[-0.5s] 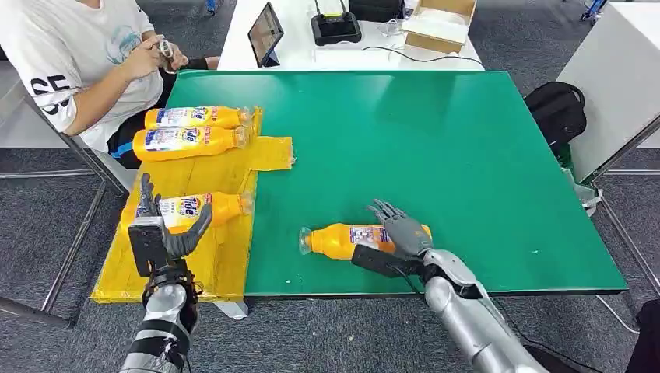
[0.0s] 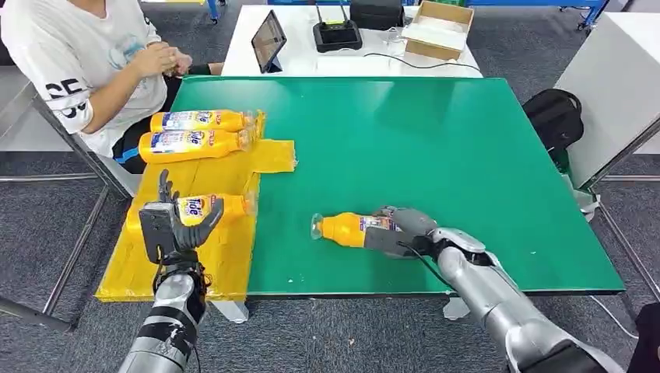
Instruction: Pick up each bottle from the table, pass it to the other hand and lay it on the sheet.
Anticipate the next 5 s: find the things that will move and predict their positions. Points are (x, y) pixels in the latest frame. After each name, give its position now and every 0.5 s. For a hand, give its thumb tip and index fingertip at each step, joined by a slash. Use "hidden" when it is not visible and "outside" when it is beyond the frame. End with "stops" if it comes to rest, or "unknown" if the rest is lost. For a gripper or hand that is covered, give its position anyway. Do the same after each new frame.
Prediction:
orange detergent bottle: (371, 231) (382, 208) (393, 185) (397, 174) (370, 186) (314, 204) (273, 220) (269, 220) (265, 218) (249, 206) (193, 171)
orange detergent bottle: (189, 212) (189, 196) (190, 180) (190, 170) stops
left robot hand: (220, 201)/(165, 171) (230, 204)/(182, 172) (241, 207)/(199, 173) (259, 214)/(225, 172) (280, 223)/(253, 172) (288, 228)/(261, 178) (295, 233)/(278, 177) (291, 230)/(278, 187) (289, 226)/(278, 191) (276, 208)/(260, 181) (216, 162)/(189, 155)
right robot hand: (384, 247)/(376, 212) (389, 231)/(396, 195) (394, 215)/(415, 177) (394, 209)/(424, 169) (370, 221)/(396, 178) (322, 239)/(340, 192) (290, 258)/(299, 208) (284, 257)/(292, 209) (275, 263)/(288, 206) (266, 273)/(286, 201) (277, 264)/(282, 199)
human hand on the left: (168, 44)/(176, 55) (163, 84)/(172, 95) (157, 123)/(167, 135) (155, 99)/(164, 112) (160, 28)/(168, 40) (164, 28)/(175, 38) (166, 33)/(174, 42) (168, 34)/(179, 46) (173, 35)/(184, 47) (180, 36)/(188, 47) (183, 50)/(189, 59)
middle human hand: (173, 49)/(179, 63) (172, 43)/(177, 54) (172, 36)/(175, 45) (167, 34)/(170, 43) (161, 35)/(166, 45) (163, 28)/(169, 36) (165, 32)/(173, 40) (169, 36)/(179, 47) (174, 35)/(184, 46) (182, 21)/(190, 29) (190, 2)/(197, 8)

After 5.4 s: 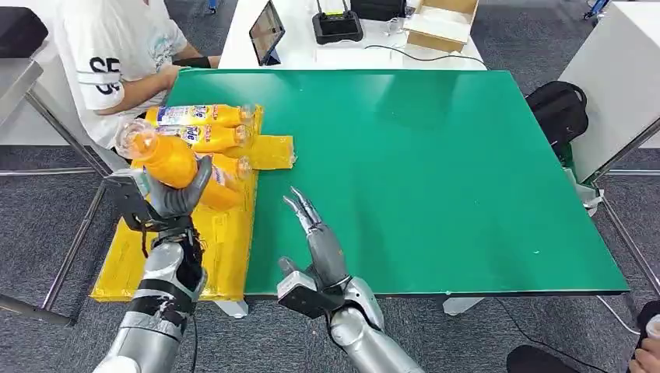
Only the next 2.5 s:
orange detergent bottle: (184, 169) (181, 191) (183, 205) (187, 213) stops
left robot hand: (207, 159)/(179, 157) (199, 193)/(190, 170) (199, 212)/(200, 182) (204, 222)/(209, 194) (218, 224)/(207, 181) (221, 207)/(211, 172)
right robot hand: (284, 262)/(285, 198) (327, 244)/(345, 162) (344, 233)/(366, 144) (342, 227)/(360, 139) (339, 226)/(354, 142) (338, 225)/(350, 146)
human hand on the left: (178, 66)/(186, 72) (181, 67)/(187, 74) (181, 67)/(187, 73) (179, 65)/(186, 72) (174, 69)/(181, 76) (187, 36)/(196, 45)
human hand on the right: (658, 335)/(642, 343) (631, 325)/(606, 323) (608, 319)/(580, 314) (588, 317)/(561, 311) (610, 320)/(588, 313) outside

